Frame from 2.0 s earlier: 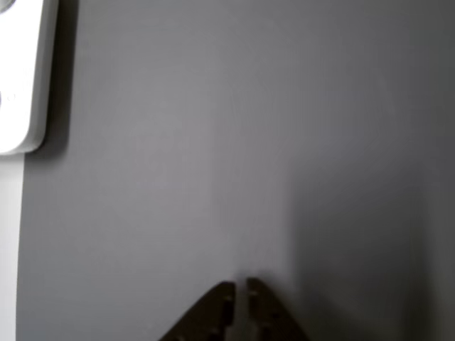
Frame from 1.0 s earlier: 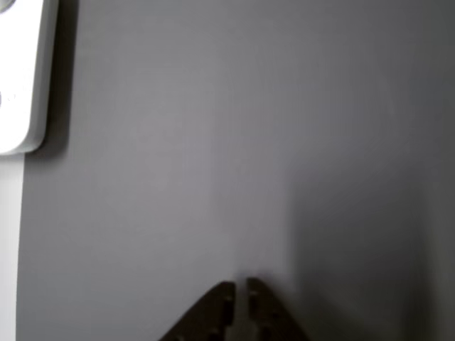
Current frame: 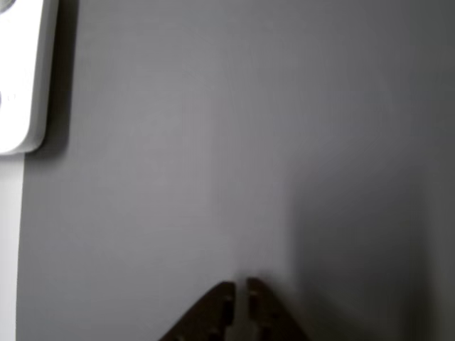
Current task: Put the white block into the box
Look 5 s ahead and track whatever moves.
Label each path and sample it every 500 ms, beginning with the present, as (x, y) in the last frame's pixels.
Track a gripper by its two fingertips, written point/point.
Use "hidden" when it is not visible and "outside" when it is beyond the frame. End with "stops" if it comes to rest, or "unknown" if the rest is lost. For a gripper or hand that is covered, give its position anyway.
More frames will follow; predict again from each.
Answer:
white block: hidden hidden hidden hidden hidden hidden (275, 138) (263, 167) (251, 196) (242, 220) (241, 224)

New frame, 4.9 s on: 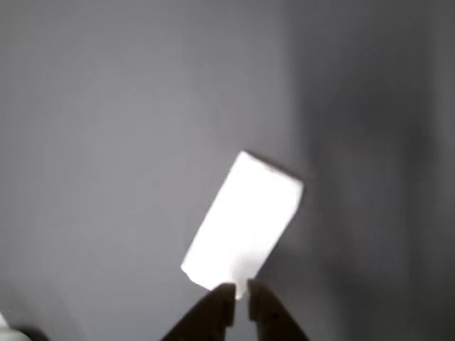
white block: (242, 224) (237, 222) (230, 239) (220, 238) (205, 229) (198, 232) (194, 237) (198, 254) (201, 270) (198, 274) (193, 275)
black gripper: (230, 284)/(252, 280) (230, 284)/(252, 280) (230, 284)/(252, 281) (224, 283)/(252, 280) (195, 279)/(252, 278) (163, 277)/(251, 278) (136, 276)/(251, 278) (133, 277)/(251, 277) stops

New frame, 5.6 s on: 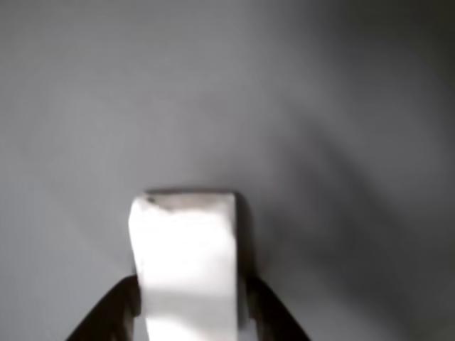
white block: (187, 276) (196, 277) (206, 278) (210, 278) stops
black gripper: (134, 276)/(251, 278) (147, 276)/(253, 278) (159, 276)/(256, 278) (164, 276)/(257, 278) stops

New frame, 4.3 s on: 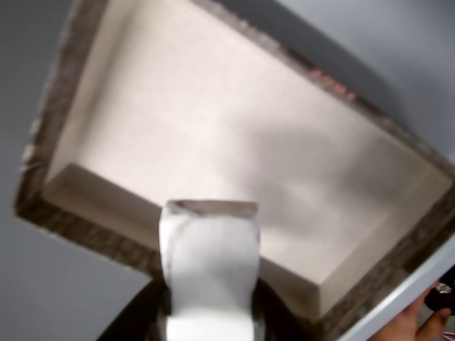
white block: (210, 278) (210, 278) (210, 278) (211, 278) (208, 274) (191, 255) (175, 243) (194, 226) (296, 224) (374, 229) hidden
black gripper: (164, 276)/(257, 278) (164, 276)/(257, 278) (164, 276)/(257, 278) (164, 276)/(257, 278) (146, 278)/(256, 278) (71, 288)/(252, 278) (60, 290)/(251, 278) (95, 285)/(252, 278) (189, 280)/(252, 279) (231, 284)/(252, 280) (231, 284)/(252, 280)

